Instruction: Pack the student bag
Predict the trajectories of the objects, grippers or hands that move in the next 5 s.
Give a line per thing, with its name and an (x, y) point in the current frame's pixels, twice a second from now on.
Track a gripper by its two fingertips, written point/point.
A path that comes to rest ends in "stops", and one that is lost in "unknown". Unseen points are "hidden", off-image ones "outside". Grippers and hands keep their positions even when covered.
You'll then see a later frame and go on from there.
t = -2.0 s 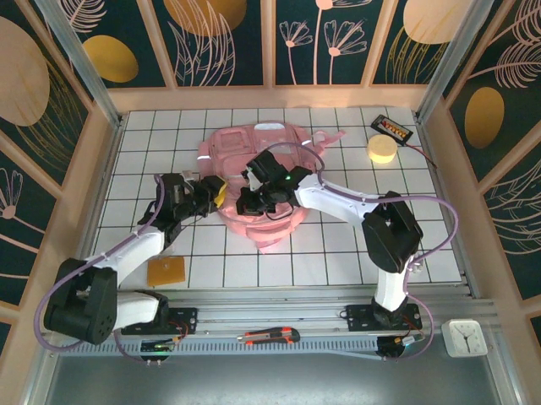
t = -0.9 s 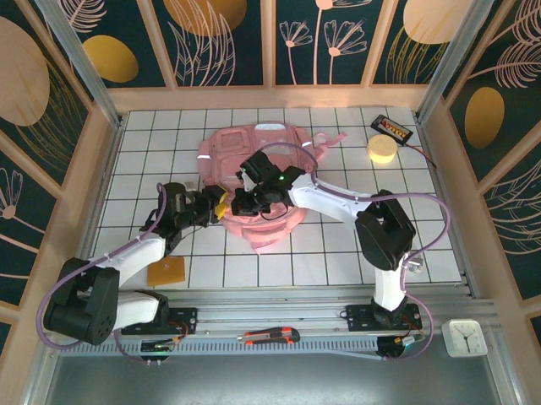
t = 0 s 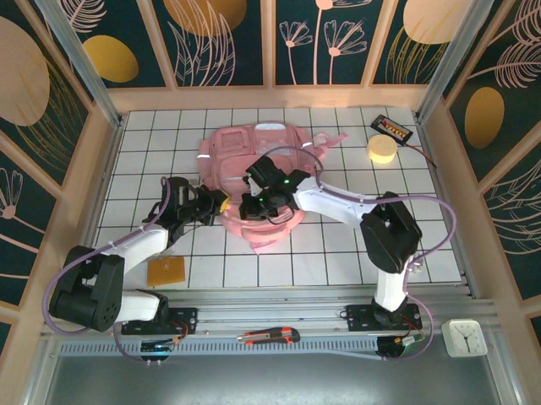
pink backpack: (259, 179) (255, 181) (251, 181) (248, 182) (246, 182) stops
robot's left gripper: (228, 198)/(228, 198) (217, 197)/(217, 197) (206, 192)/(210, 179) (223, 203)/(225, 188) (225, 203)/(226, 192) (225, 201)/(225, 201) (224, 199)/(224, 199) (220, 200)/(220, 200) (219, 199)/(219, 199) (218, 202)/(218, 202) (217, 203)/(217, 203)
robot's right gripper: (243, 217)/(244, 217) (280, 210)/(280, 210) (261, 211)/(261, 211) (248, 207)/(249, 207) (240, 212)/(240, 212) (250, 216)/(250, 216) (294, 188)/(294, 188) (308, 177)/(317, 180) (284, 215)/(297, 198) (285, 212)/(291, 200) (278, 206)/(284, 194)

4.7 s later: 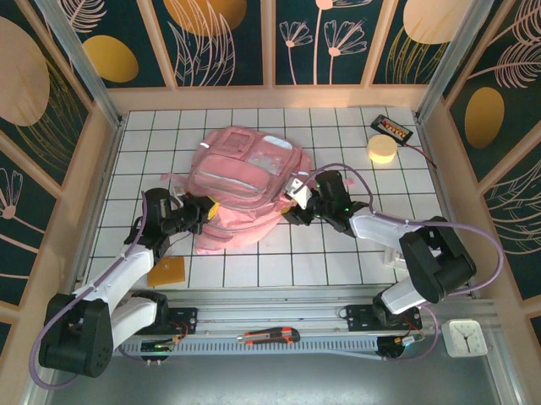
pink backpack: (244, 184) (244, 184) (244, 184) (243, 185) (241, 186) (241, 187) (240, 187) (240, 188) (237, 189) stops
robot's left gripper: (217, 203)/(217, 203) (217, 204)/(217, 204) (216, 204)/(216, 204) (216, 204)/(216, 204) (215, 207)/(215, 207) (212, 208)/(212, 208) (212, 208)/(212, 208) (210, 210)/(210, 210) (209, 213)/(209, 213) (204, 219)/(204, 218) (203, 222)/(203, 222)
robot's right gripper: (283, 211)/(289, 199) (276, 209)/(281, 197) (274, 205)/(275, 204) (277, 200)/(278, 200) (286, 196)/(286, 196) (312, 180)/(312, 180) (287, 205)/(297, 190) (283, 205)/(291, 189) (283, 202)/(291, 186) (282, 202)/(288, 186) (275, 199)/(280, 186)

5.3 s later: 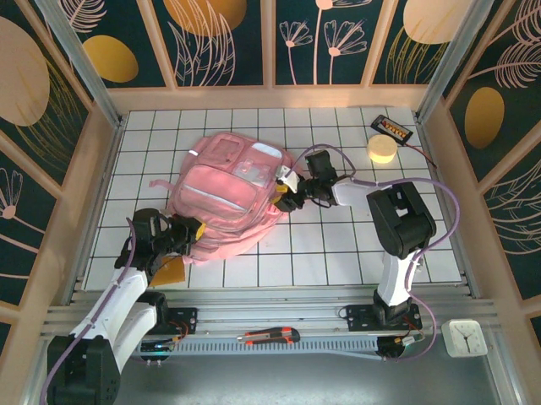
robot's left gripper: (203, 225)/(203, 225) (203, 225)/(203, 225) (203, 224)/(203, 224) (203, 225)/(203, 225) (188, 205)/(197, 194) (197, 184)/(215, 194) (199, 194)/(215, 221) (204, 192)/(212, 217) (204, 192)/(211, 220) (207, 198)/(212, 224) (220, 217)/(220, 217)
robot's right gripper: (272, 203)/(276, 191) (273, 205)/(273, 204) (276, 202)/(276, 202) (284, 199)/(285, 196) (281, 179)/(294, 160) (287, 145)/(307, 137) (294, 159)/(316, 150) (298, 163)/(319, 154) (297, 163)/(317, 155) (294, 165)/(313, 157) (294, 168)/(309, 159)

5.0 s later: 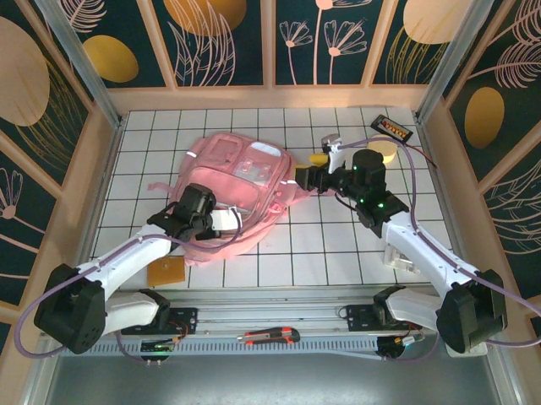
pink backpack: (234, 193) (235, 198) (235, 202) (235, 202) (235, 202) (236, 202) (243, 201) (254, 196) (259, 194) stops
robot's left gripper: (220, 217)/(220, 217) (225, 202)/(225, 202) (223, 205)/(223, 205) (223, 204)/(223, 205) (222, 204)/(222, 204) (228, 200)/(229, 200) (249, 204)/(249, 204) (262, 189)/(275, 204) (242, 209)/(249, 222) (243, 207)/(246, 214) (247, 206)/(247, 207)
robot's right gripper: (294, 167)/(309, 159) (276, 199)/(286, 179) (260, 203)/(266, 184) (258, 204)/(259, 197) (260, 203)/(260, 203) (260, 204)/(260, 203) (270, 210)/(270, 210) (287, 194)/(287, 194) (296, 189)/(296, 189) stops

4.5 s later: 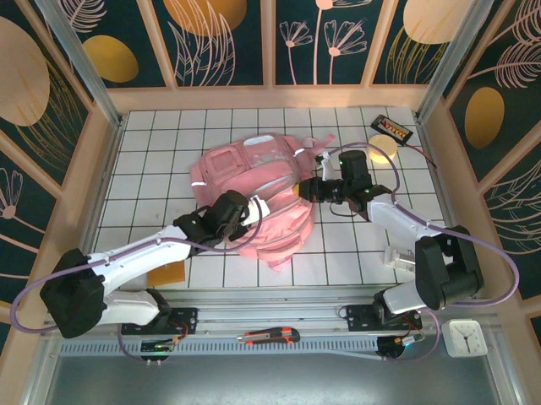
pink backpack: (259, 194) (261, 195) (263, 195) (265, 196) (260, 198) (264, 199) (264, 199) (267, 199) (271, 199) (277, 200) (282, 200)
robot's left gripper: (243, 207)/(246, 214) (247, 206)/(247, 206) (249, 203)/(249, 203) (251, 204)/(251, 204) (248, 212)/(248, 212) (255, 211)/(255, 211) (255, 211)/(255, 211) (259, 211)/(259, 211) (253, 183)/(264, 195) (242, 187)/(253, 185) (249, 201)/(258, 198)
robot's right gripper: (295, 190)/(295, 190) (296, 193)/(296, 193) (296, 196)/(296, 196) (297, 202)/(297, 202) (288, 205)/(288, 205) (282, 205)/(284, 206) (281, 208)/(281, 209) (268, 213)/(268, 213) (285, 211)/(285, 211) (297, 211)/(297, 211) (298, 212)/(298, 212)

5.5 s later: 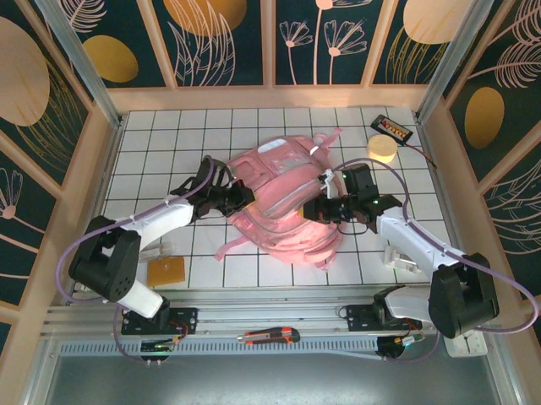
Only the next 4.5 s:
robot's left gripper: (254, 199)/(254, 199) (245, 193)/(245, 193) (247, 191)/(247, 191) (247, 188)/(247, 188) (249, 184)/(249, 184) (252, 189)/(252, 189) (255, 185)/(258, 183) (248, 187)/(260, 186) (256, 207)/(268, 207) (261, 211)/(270, 211)
robot's right gripper: (299, 214)/(299, 214) (288, 228)/(288, 228) (275, 230)/(275, 230) (266, 227)/(266, 227) (252, 224)/(261, 225) (295, 203)/(307, 211) (300, 191)/(300, 192) (288, 178)/(289, 178) (284, 174)/(284, 175) (285, 175)/(285, 175)

